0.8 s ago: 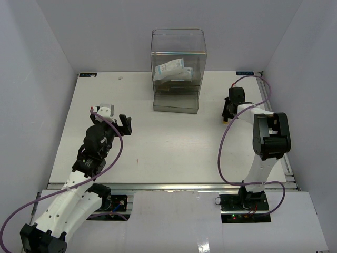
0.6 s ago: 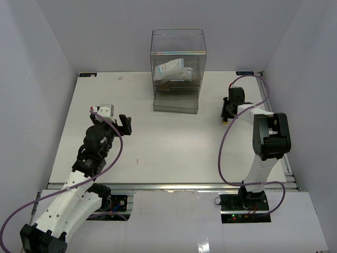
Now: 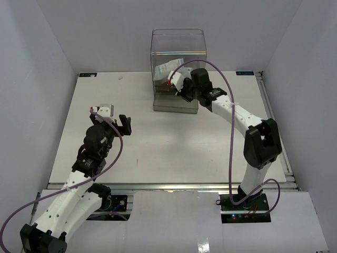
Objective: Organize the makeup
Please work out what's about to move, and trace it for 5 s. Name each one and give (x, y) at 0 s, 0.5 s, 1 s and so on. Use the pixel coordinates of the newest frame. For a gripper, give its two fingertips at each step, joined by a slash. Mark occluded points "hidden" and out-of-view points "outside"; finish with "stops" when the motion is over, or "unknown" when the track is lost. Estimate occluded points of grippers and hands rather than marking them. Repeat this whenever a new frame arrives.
black and gold lipstick: hidden hidden hidden (104, 142) (104, 142) (104, 142) (122, 131) (149, 114) (167, 100) (173, 99) (175, 101)
robot's left gripper: (111, 116)/(129, 117) (110, 116)/(128, 117) (111, 117)/(129, 117) (111, 126)/(125, 121) (98, 144)/(107, 132) (101, 145)/(105, 141) (117, 129)/(120, 127) (156, 111)/(160, 110) (170, 97)/(173, 94) (170, 100)/(175, 94) (169, 101)/(175, 96)
robot's right gripper: (180, 94)/(181, 91) (181, 101)/(182, 97) (182, 105)/(186, 96) (188, 129)/(191, 119) (193, 131)/(198, 118) (194, 129)/(199, 116) (195, 129)/(200, 116) (198, 128)/(204, 115) (201, 126)/(207, 114) (202, 125)/(209, 113) (202, 129)/(209, 117)

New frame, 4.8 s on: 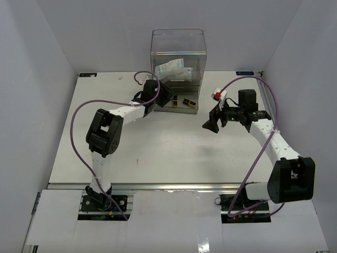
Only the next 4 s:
smoky clear organizer drawer: (176, 103) (176, 103) (176, 103) (176, 102) (176, 98) (176, 92) stops
robot's left gripper: (170, 99)/(175, 93) (159, 95)/(170, 92) (127, 105)/(141, 107) (121, 103)/(137, 106) (119, 103)/(135, 105) (119, 103)/(135, 105) (120, 103)/(136, 105) (130, 105)/(143, 110) (132, 106)/(145, 113)
robot's right gripper: (202, 125)/(209, 113) (202, 132)/(207, 118) (188, 134)/(185, 119) (177, 121)/(177, 119) (180, 114)/(181, 104) (179, 109)/(183, 95) (180, 117)/(184, 103) (224, 98)/(237, 90) (232, 112)/(247, 109)

